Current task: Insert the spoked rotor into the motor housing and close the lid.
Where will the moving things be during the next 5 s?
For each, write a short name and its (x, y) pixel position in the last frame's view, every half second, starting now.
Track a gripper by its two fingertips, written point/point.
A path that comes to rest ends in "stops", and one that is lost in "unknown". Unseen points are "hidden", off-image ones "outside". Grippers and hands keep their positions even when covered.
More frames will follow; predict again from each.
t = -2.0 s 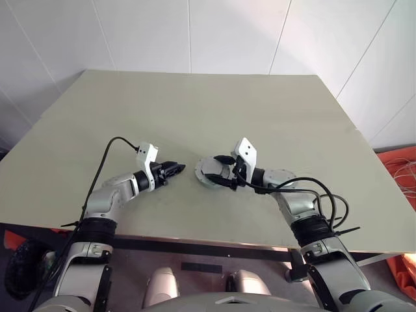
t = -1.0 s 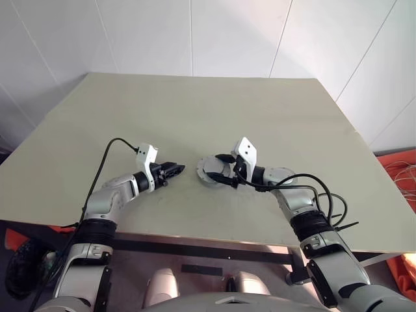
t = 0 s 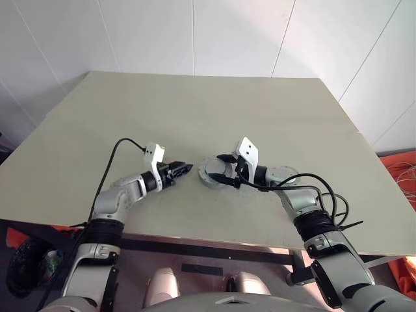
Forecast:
left gripper: (193, 164)/(189, 166) (205, 152)/(200, 157) (218, 158)/(213, 162) (218, 159)/(213, 163) (216, 161)/(212, 164) (213, 157)/(208, 162) (209, 158)/(205, 162) (210, 160)/(206, 164) (211, 161)/(207, 165) (210, 163)/(206, 167) (207, 163)/(203, 167)
right gripper: (207, 174)/(216, 156) (208, 174)/(216, 156) (208, 174)/(216, 156) (208, 174)/(216, 156) (208, 174)/(220, 153) (210, 169)/(222, 150) (216, 153)/(231, 138) (231, 147)/(241, 143) (239, 153)/(246, 155) (235, 170)/(244, 174) (228, 168)/(240, 177)

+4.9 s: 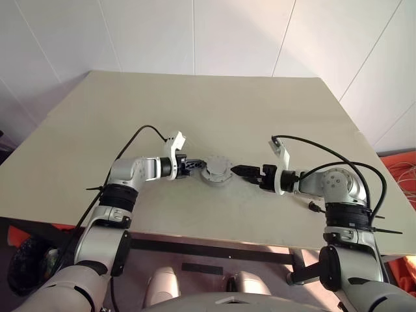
round grey motor housing with lid: (216, 171) (216, 171) (216, 170) (214, 170) (213, 168) (212, 166) (213, 159) (217, 140) (220, 119) (218, 115) (216, 116)
left gripper: (207, 163)/(203, 167) (207, 162)/(203, 166) (205, 161)/(202, 165) (204, 161)/(201, 164) (203, 160)/(200, 163) (202, 159)/(198, 162) (200, 156)/(197, 160) (191, 139)/(188, 144) (178, 117)/(177, 125) (190, 119)/(191, 131) (193, 101)/(201, 122)
right gripper: (230, 169)/(242, 177) (219, 166)/(231, 176) (211, 161)/(223, 174) (207, 161)/(219, 174) (206, 160)/(216, 171) (205, 159)/(214, 169) (208, 151)/(215, 162) (216, 130)/(218, 144) (222, 108)/(221, 124) (220, 104)/(220, 120) (218, 105)/(218, 121)

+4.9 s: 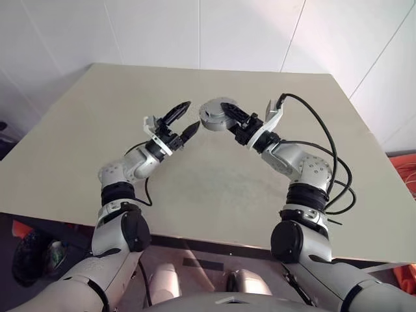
round grey motor housing with lid: (218, 114) (208, 121) (204, 124) (203, 124) (201, 124) (200, 125) (200, 125) (200, 127) (196, 128) (175, 130) (172, 130)
left gripper: (191, 101)/(200, 121) (200, 101)/(205, 125) (205, 106)/(206, 125) (204, 109)/(204, 123) (201, 109)/(202, 124) (200, 110)/(201, 125) (200, 111)/(201, 125) (199, 113)/(200, 127) (196, 115)/(196, 129) (174, 116)/(175, 129) (171, 117)/(171, 130)
right gripper: (220, 103)/(220, 120) (209, 110)/(210, 126) (204, 113)/(206, 129) (203, 112)/(205, 128) (202, 112)/(203, 128) (201, 112)/(203, 129) (201, 112)/(203, 129) (198, 110)/(202, 130) (193, 112)/(200, 132) (229, 109)/(233, 119) (231, 114)/(233, 120)

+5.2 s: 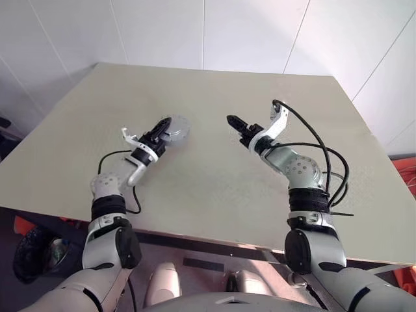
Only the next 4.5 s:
round grey motor housing with lid: (173, 130) (165, 129) (153, 141) (152, 146) (151, 150) (137, 153) (149, 150) (153, 146) (150, 148) (147, 150)
left gripper: (172, 117)/(172, 130) (163, 116)/(165, 129) (150, 129)/(153, 141) (150, 134)/(151, 147) (149, 131)/(147, 155) (123, 135)/(120, 155) (144, 134)/(139, 150) (166, 132)/(165, 138) (179, 142)/(181, 147) (191, 152)/(198, 155)
right gripper: (227, 116)/(229, 122) (226, 130)/(239, 130) (224, 128)/(240, 128) (222, 127)/(238, 125) (224, 125)/(239, 125) (226, 127)/(241, 128) (223, 130)/(238, 128) (230, 143)/(241, 139) (239, 153)/(246, 149) (247, 164)/(251, 159)

